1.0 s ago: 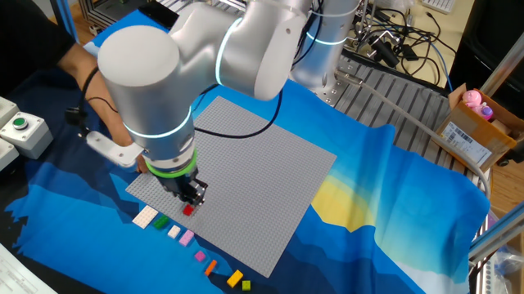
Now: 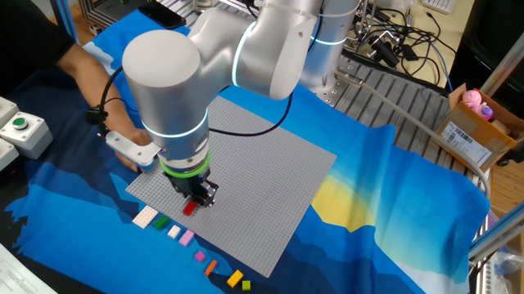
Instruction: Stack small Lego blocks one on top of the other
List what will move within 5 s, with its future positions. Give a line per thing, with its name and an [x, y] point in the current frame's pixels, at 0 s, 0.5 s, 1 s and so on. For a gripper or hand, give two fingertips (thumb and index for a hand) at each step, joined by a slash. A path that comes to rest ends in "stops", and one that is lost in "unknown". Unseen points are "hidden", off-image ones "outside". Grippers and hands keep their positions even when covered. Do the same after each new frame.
red Lego brick: [191, 207] [191, 207] [191, 203] [179, 190] [180, 177] [187, 180] [192, 183] [197, 186] stops
human hand: [152, 157]/[142, 171] [151, 157]/[142, 171] [152, 157]/[142, 171] [161, 140]/[153, 158] [195, 140]/[196, 152] [165, 147]/[155, 159] [153, 152]/[139, 165] [154, 156]/[142, 174] [155, 158]/[142, 179] stops
gripper: [202, 206]/[189, 197] [199, 206]/[191, 201] [197, 200]/[193, 197] [184, 184]/[180, 182] [184, 175]/[180, 172] [193, 178]/[189, 175] [201, 186]/[197, 183] stops

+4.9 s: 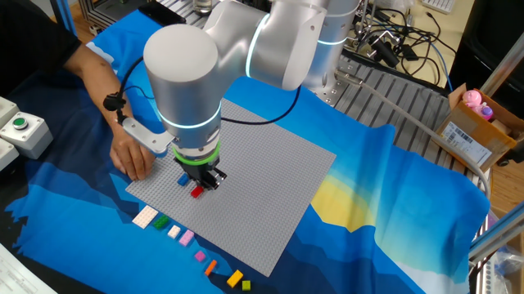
gripper: [205, 188]/[201, 185] [204, 189]/[200, 186] [204, 190]/[200, 187] [204, 190]/[200, 187] [205, 190]/[200, 187] [209, 189]/[197, 181] [209, 188]/[197, 180] [202, 185]/[201, 185] [200, 190]/[200, 190] [199, 188]/[199, 188] [192, 185]/[192, 185]

